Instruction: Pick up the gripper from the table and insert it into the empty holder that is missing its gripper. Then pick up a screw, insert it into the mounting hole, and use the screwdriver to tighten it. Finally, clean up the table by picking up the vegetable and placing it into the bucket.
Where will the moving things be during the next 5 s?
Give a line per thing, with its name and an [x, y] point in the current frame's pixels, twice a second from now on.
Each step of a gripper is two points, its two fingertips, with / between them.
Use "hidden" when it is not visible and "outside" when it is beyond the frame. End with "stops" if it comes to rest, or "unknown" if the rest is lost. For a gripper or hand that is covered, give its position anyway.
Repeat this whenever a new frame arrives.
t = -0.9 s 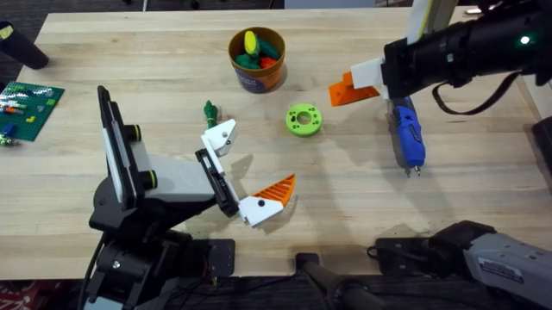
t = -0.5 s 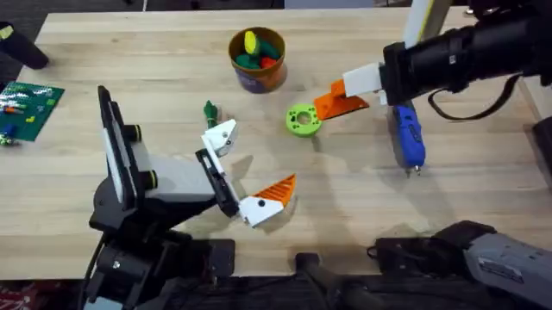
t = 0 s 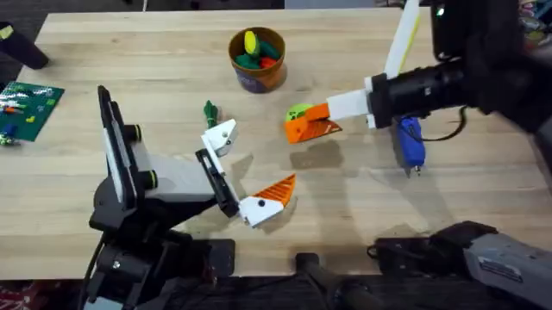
orange ribbed gripper finger: [310, 129] [292, 133] [274, 138] [268, 136] [260, 134] [255, 132] [254, 132] [249, 130] [243, 133] stops
robot's right gripper: [310, 112]/[310, 112] [283, 126]/[283, 126] [271, 124]/[271, 124] [268, 121]/[268, 121] [260, 120]/[260, 120] [252, 118]/[252, 118] [251, 116]/[251, 116] [246, 116]/[246, 116] [239, 119]/[239, 119] [233, 115]/[240, 124] [237, 105]/[248, 123]

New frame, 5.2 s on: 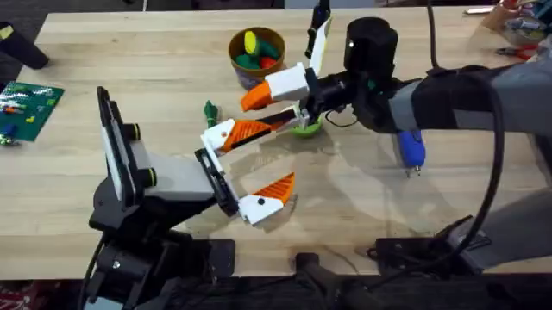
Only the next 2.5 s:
robot's right gripper: [246, 106]/[253, 124] [250, 115]/[256, 133] [254, 122]/[255, 128] [253, 125]/[253, 125] [245, 127]/[245, 127] [241, 124]/[244, 129]

